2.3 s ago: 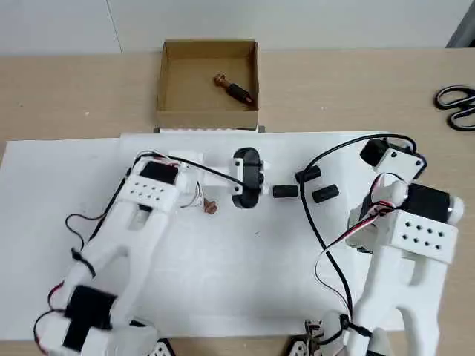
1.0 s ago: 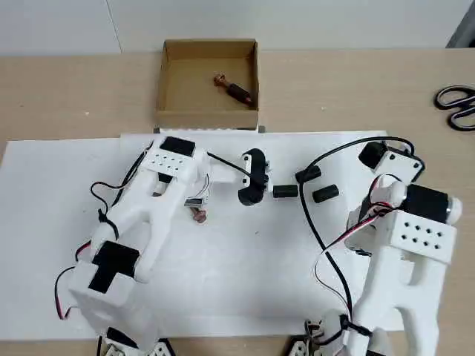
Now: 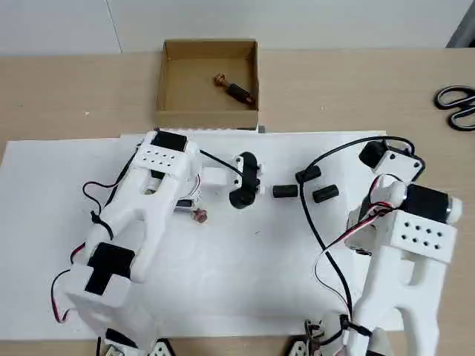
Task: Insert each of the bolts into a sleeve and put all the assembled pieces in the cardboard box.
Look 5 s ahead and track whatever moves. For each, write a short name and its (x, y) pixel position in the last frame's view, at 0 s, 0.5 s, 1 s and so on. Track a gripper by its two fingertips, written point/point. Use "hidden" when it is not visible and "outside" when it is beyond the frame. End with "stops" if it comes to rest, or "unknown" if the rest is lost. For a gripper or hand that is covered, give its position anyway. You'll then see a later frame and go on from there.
copper bolt: (187, 202) (191, 201) (195, 200) (196, 200) (197, 200) hidden hidden hidden hidden (137, 96) (128, 136)
left gripper: (189, 195)/(183, 205) (193, 195)/(187, 205) (200, 197)/(194, 207) (202, 197)/(196, 208) (203, 198)/(198, 208) (206, 199)/(201, 208) (205, 181)/(200, 190) (186, 142)/(186, 149) (157, 96)/(165, 101) (119, 72)/(134, 73) (106, 119)/(122, 113)
right gripper: (351, 217)/(364, 228) (351, 217)/(364, 228) (351, 217)/(364, 228) (351, 217)/(364, 228) (351, 217)/(364, 228) (351, 217)/(364, 228) (351, 217)/(364, 228) (346, 217)/(360, 225) (338, 217)/(354, 218) (332, 220)/(349, 218) (310, 215)/(327, 209)

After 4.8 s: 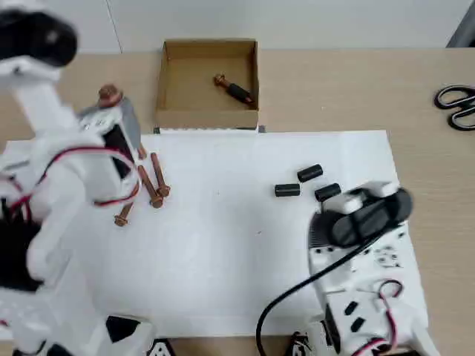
copper bolt: (125, 122) (132, 156) (175, 200) (173, 216) (187, 224) (189, 222) (195, 224) (208, 232) (216, 242) (223, 245) (232, 239)
black sleeve: hidden (310, 212) (252, 227) (232, 245) (224, 251) (222, 250) (222, 248) (221, 248) (223, 251) (228, 251) (236, 245)
left gripper: (105, 102)/(121, 97) (109, 144)/(125, 136) (154, 189)/(171, 183) (151, 207)/(170, 201) (167, 213)/(184, 207) (168, 211)/(186, 206) (176, 212)/(194, 208) (189, 221)/(208, 218) (198, 228)/(217, 229) (196, 230)/(214, 233) (181, 225)/(196, 227)
right gripper: (317, 214)/(334, 208) (300, 218)/(318, 210) (244, 234)/(260, 223) (226, 253)/(241, 239) (217, 259)/(232, 245) (216, 257)/(231, 244) (214, 256)/(230, 243) (214, 255)/(229, 242) (216, 258)/(231, 245) (221, 257)/(236, 244) (229, 250)/(244, 238)

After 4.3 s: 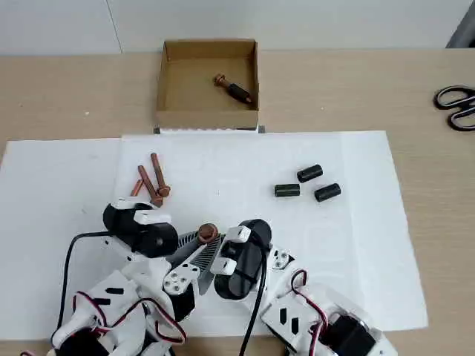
copper bolt: (219, 247) (228, 241) (237, 236) (246, 230) (272, 217) (298, 205) (287, 161) (266, 109) (244, 82) (223, 72) hidden
black sleeve: (225, 254) (233, 247) (241, 241) (249, 234) (274, 221) (299, 208) (287, 163) (265, 110) (244, 82) (222, 70) hidden
left gripper: (202, 232)/(221, 235) (187, 227)/(203, 229) (173, 222)/(185, 223) (158, 217)/(166, 217) (150, 214)/(158, 214) (141, 210)/(149, 210) (139, 209)/(147, 209) stops
right gripper: (217, 260)/(233, 247) (225, 253)/(241, 241) (233, 246)/(249, 234) (241, 239)/(257, 228) (264, 222)/(281, 215) (288, 206)/(305, 202) (276, 162)/(293, 158) (257, 111)/(272, 106) (236, 84)/(251, 79) (215, 73)/(229, 68) (207, 71)/(223, 66)

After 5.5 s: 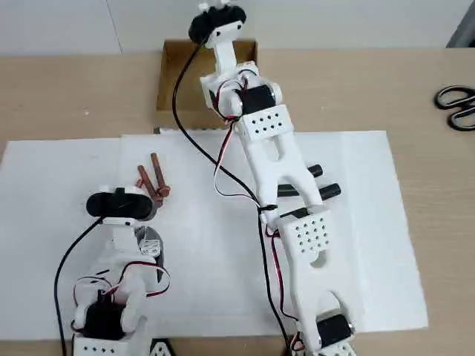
black sleeve: (310, 174) (310, 174) (310, 174) (310, 174) (310, 174) (310, 174) (310, 174) (310, 174) (310, 174) (306, 168) (308, 145)
black sleeve: (327, 192) (327, 192) (327, 192) (327, 192) (327, 192) (327, 192) (329, 195) (333, 200) (332, 197) (335, 201) (335, 201)
right gripper: (209, 75)/(226, 69) (220, 86)/(242, 86) (253, 99)/(277, 108) (282, 140)/(306, 156) (296, 157)/(318, 177) (298, 159)/(320, 180) (298, 159)/(319, 181) (300, 165)/(319, 187) (304, 165)/(316, 183) (300, 161)/(311, 175) (306, 135)/(318, 148)

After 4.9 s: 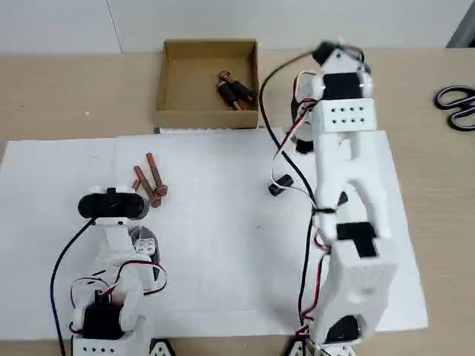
copper bolt: (128, 204) (128, 204) (128, 204) (128, 204) (128, 204) (128, 204) (128, 204) (127, 204) (123, 195) (116, 182) (113, 186)
left gripper: (130, 210)/(138, 210) (129, 210)/(138, 210) (124, 207)/(135, 207) (115, 195)/(131, 194) (113, 197)/(131, 199) (111, 199)/(131, 204) (111, 202)/(132, 210) (117, 210)/(135, 217) (116, 202)/(131, 206) (112, 188)/(121, 187) (113, 193)/(118, 183)
right gripper: (303, 138)/(313, 153) (318, 139)/(334, 147) (325, 198)/(342, 205) (339, 221)/(356, 229) (347, 225)/(363, 234) (356, 229)/(371, 239) (362, 232)/(377, 243) stops

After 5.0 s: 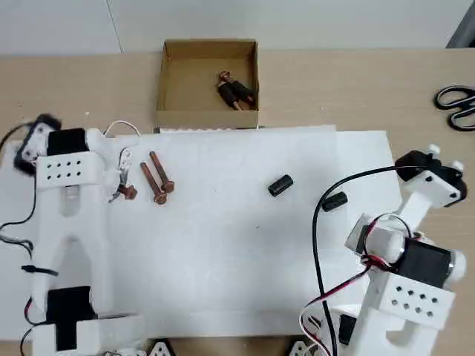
copper bolt: (113, 186) (113, 195) (111, 210) (110, 213) (110, 213) (110, 213) (110, 213) (110, 212) (111, 208) (112, 205) (113, 203)
left gripper: (113, 193)/(118, 183) (112, 200)/(131, 175) (116, 206)/(153, 177) (105, 196)/(138, 190) (92, 186)/(104, 201) (99, 185)/(99, 202) (107, 190)/(103, 208) (111, 201)/(106, 219) (115, 204)/(111, 216) (116, 202)/(113, 212) (118, 200)/(115, 210)

